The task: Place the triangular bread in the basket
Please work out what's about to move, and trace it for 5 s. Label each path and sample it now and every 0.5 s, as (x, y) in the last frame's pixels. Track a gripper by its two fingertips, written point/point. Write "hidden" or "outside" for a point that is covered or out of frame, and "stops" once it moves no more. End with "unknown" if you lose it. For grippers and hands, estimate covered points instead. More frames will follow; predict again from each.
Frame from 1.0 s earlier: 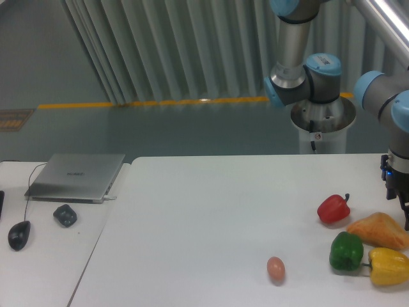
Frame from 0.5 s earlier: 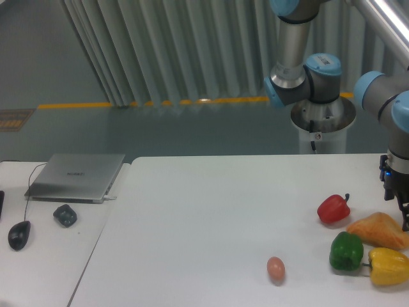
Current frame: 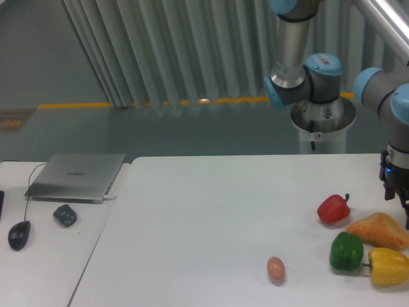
triangular bread: (380, 231) (380, 231) (380, 231) (380, 231) (380, 231) (380, 231) (379, 231) (377, 229) (379, 219) (388, 197) (406, 163)
gripper: outside/(391, 195) outside/(389, 196) outside/(388, 197) outside/(389, 197) outside/(386, 197) (402, 221)/(378, 198) (395, 221)/(372, 198) (385, 214)/(381, 211) (388, 211)/(388, 211) (394, 181)/(394, 181) outside

